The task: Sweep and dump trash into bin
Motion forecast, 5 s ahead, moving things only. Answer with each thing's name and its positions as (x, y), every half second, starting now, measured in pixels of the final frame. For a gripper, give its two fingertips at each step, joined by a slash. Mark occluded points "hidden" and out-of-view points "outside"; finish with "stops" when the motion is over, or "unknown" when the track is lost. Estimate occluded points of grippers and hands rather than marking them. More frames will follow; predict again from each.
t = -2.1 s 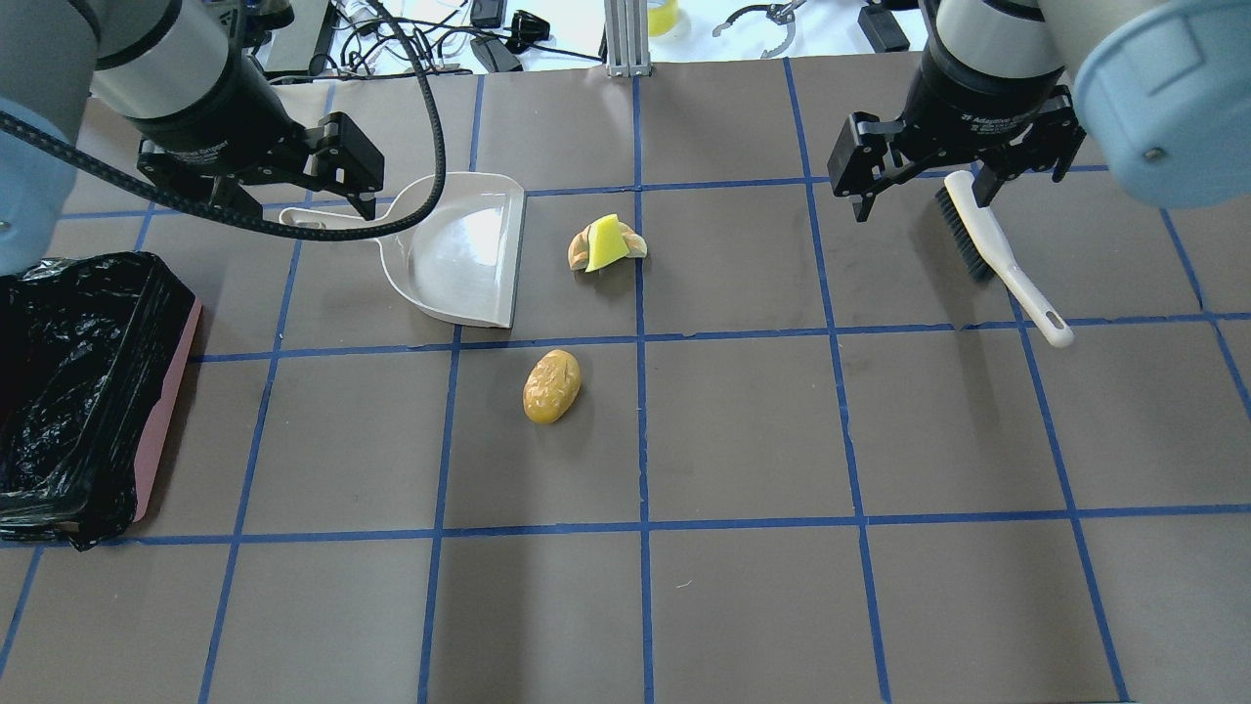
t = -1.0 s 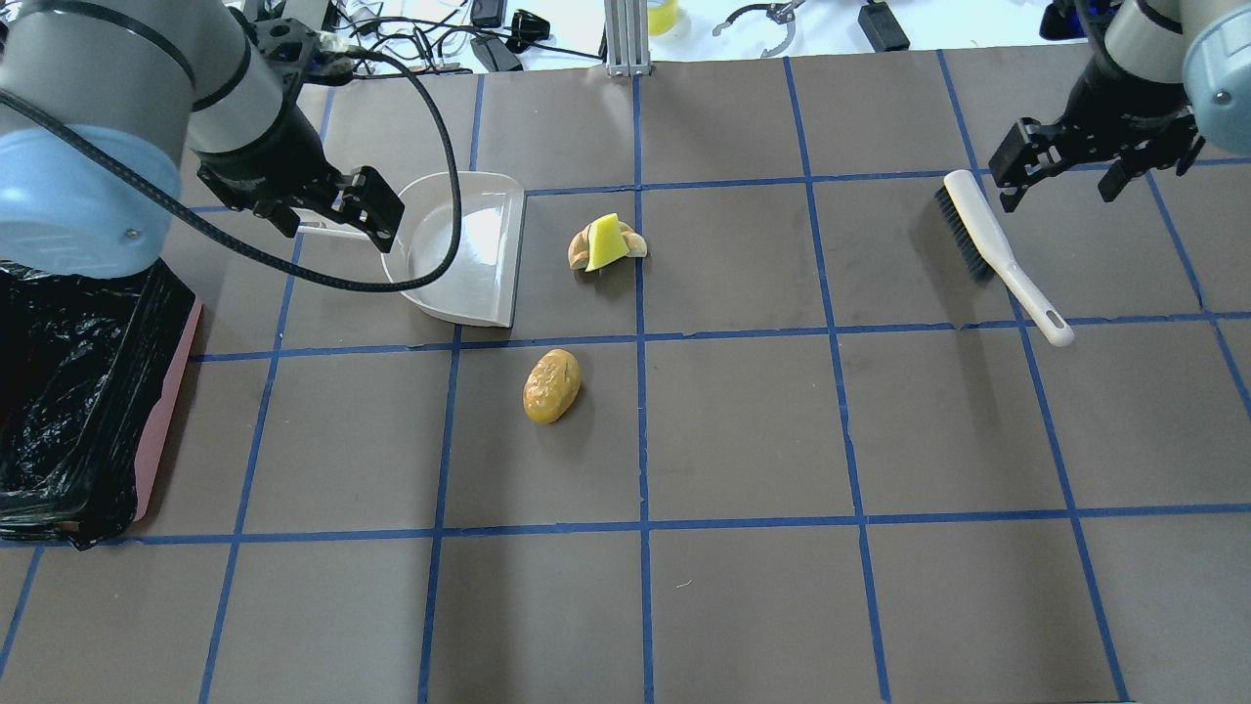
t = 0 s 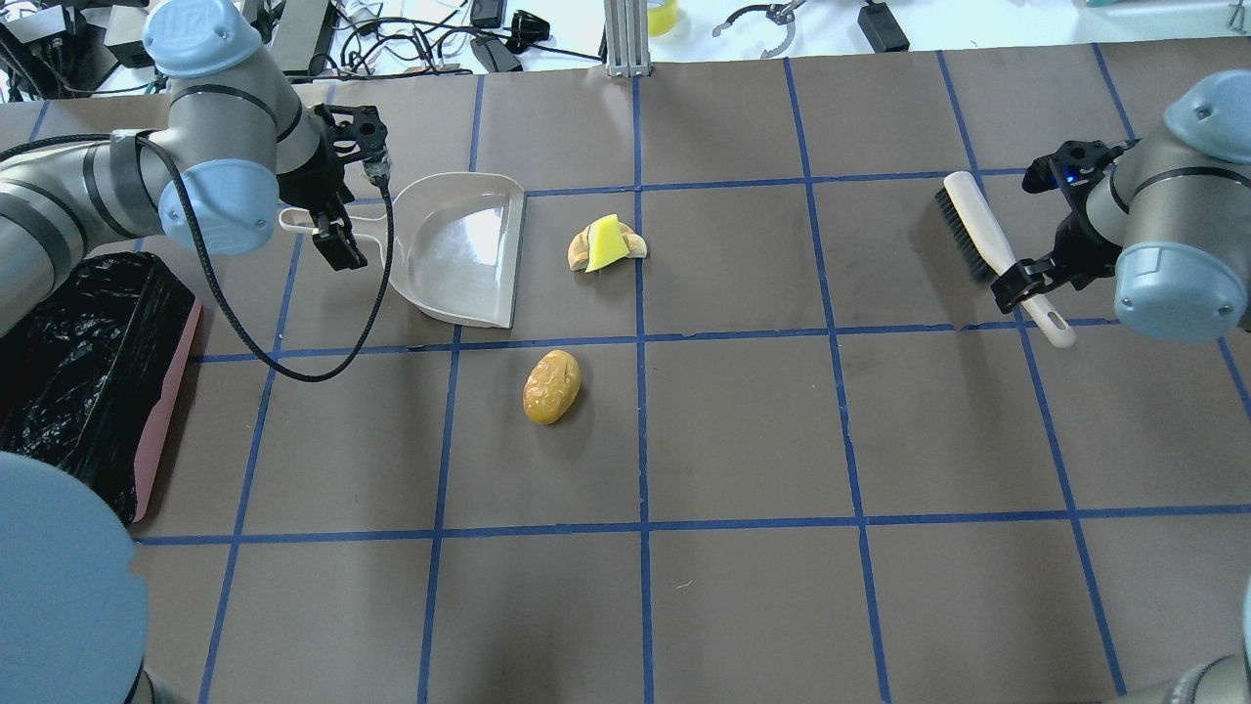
white brush with black bristles: (997, 250) (997, 250) (996, 251) (992, 247) (980, 227) (938, 218) (834, 234) (730, 250) (671, 260) (625, 260) (570, 259)
yellow and green sponge: (606, 242) (606, 242) (606, 242) (606, 242) (606, 242) (606, 242) (606, 242) (606, 242) (606, 242) (579, 238) (528, 221)
robot's left gripper: (347, 208)/(360, 266) (342, 200)/(332, 257) (340, 208)/(332, 262) (341, 211)/(335, 259) (342, 227)/(339, 247) stops
robot's right gripper: (1001, 305)/(1068, 285) (1004, 320)/(1067, 301) (1013, 316)/(1053, 303) (1022, 314)/(1041, 307) (1024, 299)/(1044, 294) (955, 271)/(976, 269) (801, 297)/(824, 299) (704, 319)/(725, 321) (659, 327)/(680, 329) (611, 327)/(631, 330) (547, 317)/(566, 323)

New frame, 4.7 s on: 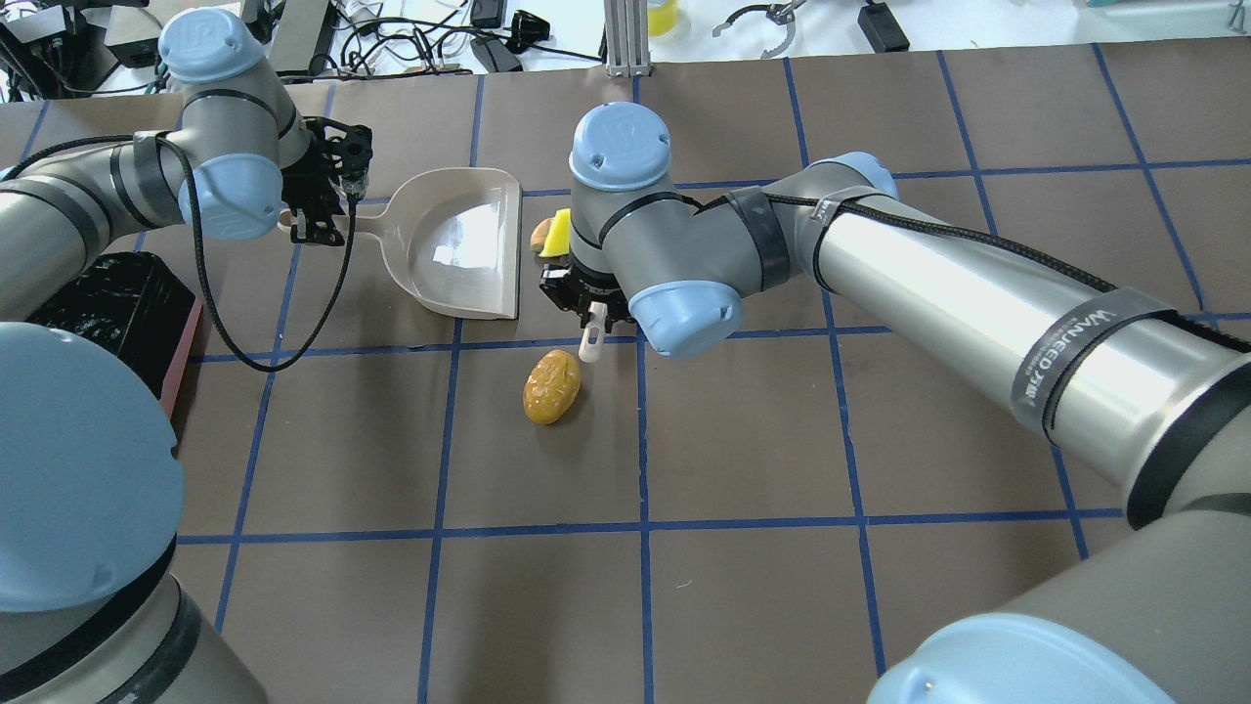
white dustpan: (438, 241) (438, 241) (438, 241) (434, 247) (428, 258) (422, 269) (419, 315) (417, 370) (416, 409) (418, 403) (415, 398)
white brush with black bristles: (602, 260) (552, 258) (508, 261) (513, 271) (563, 287) (612, 303) (616, 342) (607, 387) (581, 420) (521, 419) (480, 427)
yellow and green sponge: (559, 235) (511, 213) hidden hidden hidden (455, 233) (455, 272) (455, 324) (455, 360) (439, 355) (417, 351)
curved croissant: (565, 239) hidden hidden hidden hidden (471, 244) (472, 285) (472, 337) (472, 374) (450, 372) (439, 365)
robot's left gripper: (341, 226)/(338, 246) (340, 226)/(338, 246) (340, 225)/(338, 245) (340, 225)/(338, 245) (340, 225)/(337, 245) (328, 240)/(324, 261) (311, 307)/(308, 330) (314, 367)/(310, 391) (313, 387)/(308, 411) stops
robot's right gripper: (587, 324)/(607, 328) (526, 321)/(546, 327) (479, 324)/(499, 330) (436, 332)/(457, 339) (461, 322)/(482, 329) (574, 356)/(598, 361) (638, 448)/(662, 453) (598, 489)/(621, 494) (553, 480)/(575, 486) (486, 478)/(508, 485) (434, 488)/(456, 497)

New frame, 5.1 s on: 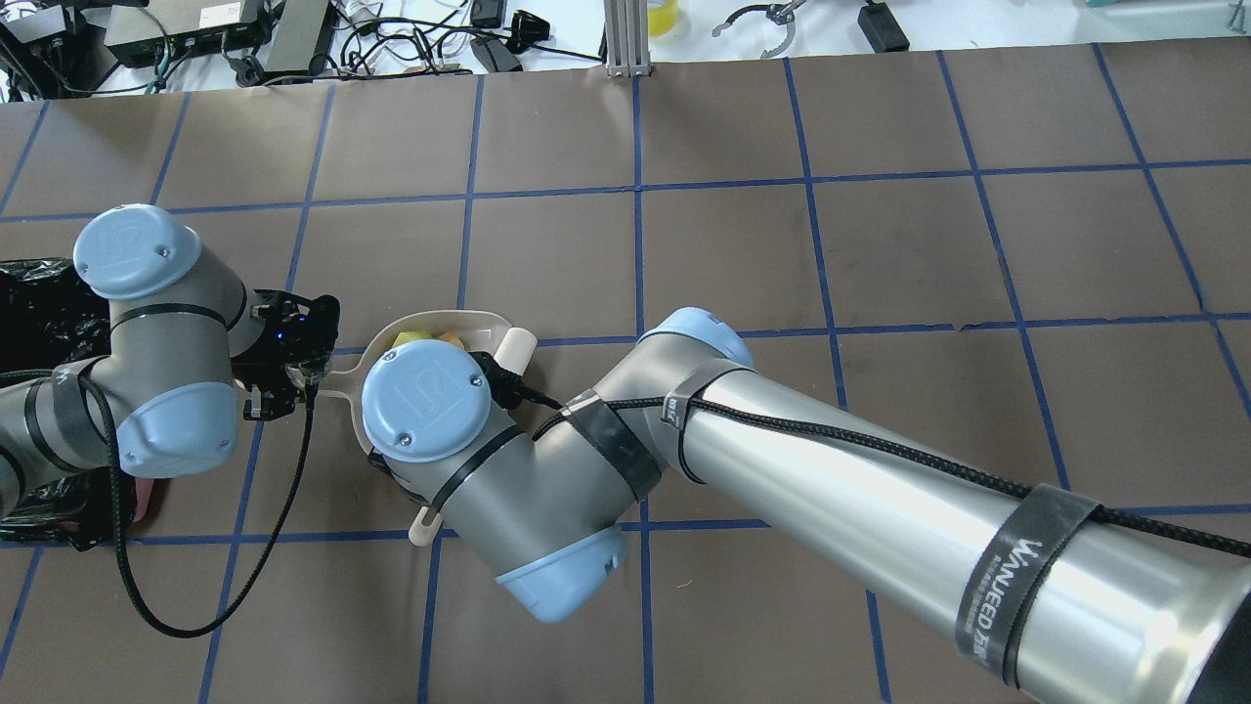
white dustpan: (414, 397) (412, 395) (411, 391) (422, 336) (289, 307) (152, 280) (25, 293) hidden hidden hidden hidden
white brush with black bristles: (473, 428) (486, 424) (542, 377) (652, 299) (794, 266) (937, 233) (1016, 217) (1017, 229) (1007, 243) (1005, 249) (1004, 256)
yellow and green sponge: (412, 350) (410, 348) (411, 346) (412, 298) (274, 273) (132, 249) (6, 258) hidden hidden hidden hidden
curved croissant: (438, 364) (432, 363) (423, 366) (432, 314) (302, 286) (168, 258) (31, 268) hidden (2, 335) (11, 365) (20, 395)
yellow-brown potato: hidden hidden (466, 375) (469, 324) (313, 316) (153, 309) (10, 328) hidden (43, 438) stops
robot's left gripper: (310, 377)/(306, 402) (310, 375)/(306, 400) (310, 374)/(306, 398) (318, 342)/(318, 367) (238, 274)/(243, 297) (64, 285)/(67, 310) outside outside outside outside outside
robot's right gripper: (432, 491)/(454, 499) (439, 491)/(461, 499) (509, 445)/(533, 451) (639, 374)/(662, 377) (837, 292)/(860, 293) (1005, 275)/(1027, 274) (1031, 274)/(1052, 273) (1024, 285)/(1045, 285) (1018, 300)/(1038, 299) stops

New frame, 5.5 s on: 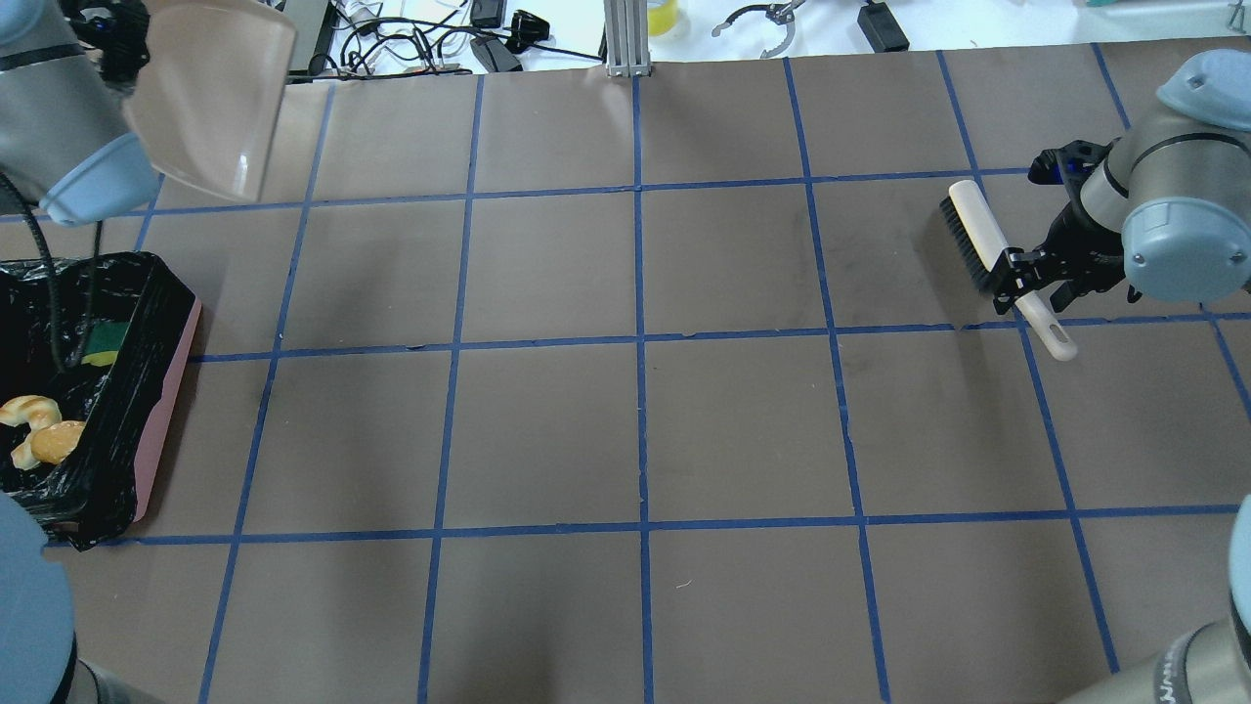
white dustpan: (192, 90) (350, 149) (417, 216) (434, 242) (440, 252) stops
robot's left gripper: (44, 15)/(38, 46) (253, 129)/(254, 154) (326, 213)/(323, 234) (337, 226)/(333, 246) (345, 240)/(341, 260) (345, 194)/(344, 250) (326, 176)/(354, 234) (302, 215)/(374, 251) (272, 227)/(371, 229) (242, 196)/(346, 191) (237, 204)/(342, 198)
robot's right gripper: (997, 310)/(1051, 308) (992, 315)/(1047, 315) (985, 314)/(1043, 318) (979, 318)/(1039, 325) (964, 312)/(1027, 325) (970, 304)/(1038, 316) (994, 275)/(1071, 287) (956, 221)/(1046, 227) (917, 191)/(1022, 193) (899, 199)/(1006, 197) (890, 199)/(999, 195)

